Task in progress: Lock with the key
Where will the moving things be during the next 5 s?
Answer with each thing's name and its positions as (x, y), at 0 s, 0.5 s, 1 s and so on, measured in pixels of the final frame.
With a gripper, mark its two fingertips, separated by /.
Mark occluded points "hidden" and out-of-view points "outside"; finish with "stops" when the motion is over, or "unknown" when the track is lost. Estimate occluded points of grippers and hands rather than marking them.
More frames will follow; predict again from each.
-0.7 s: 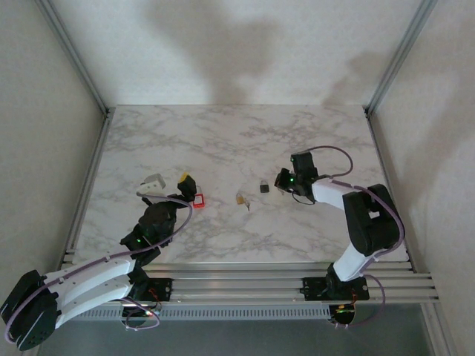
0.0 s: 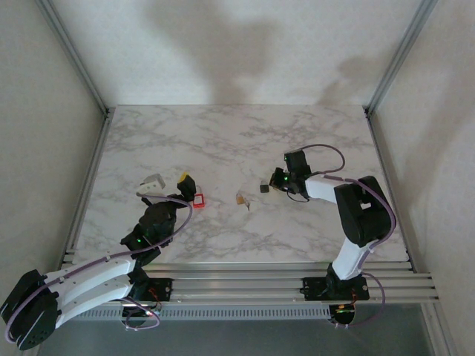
robot's left gripper: (159, 180)/(184, 173) (159, 180)/(184, 173) (159, 181)/(184, 173) (159, 180)/(183, 173) (157, 182)/(182, 173) (152, 183)/(176, 172) (147, 187)/(172, 175) (144, 188)/(168, 175) (141, 191)/(165, 178) (131, 186)/(154, 171) (117, 178)/(141, 164)
robot's right gripper: (273, 181)/(273, 181) (271, 181)/(273, 182) (268, 171)/(279, 176) (270, 160)/(291, 167) (281, 151)/(305, 155) (295, 152)/(323, 154) (317, 168)/(344, 173) (313, 173)/(338, 175) (308, 172)/(333, 173) stops

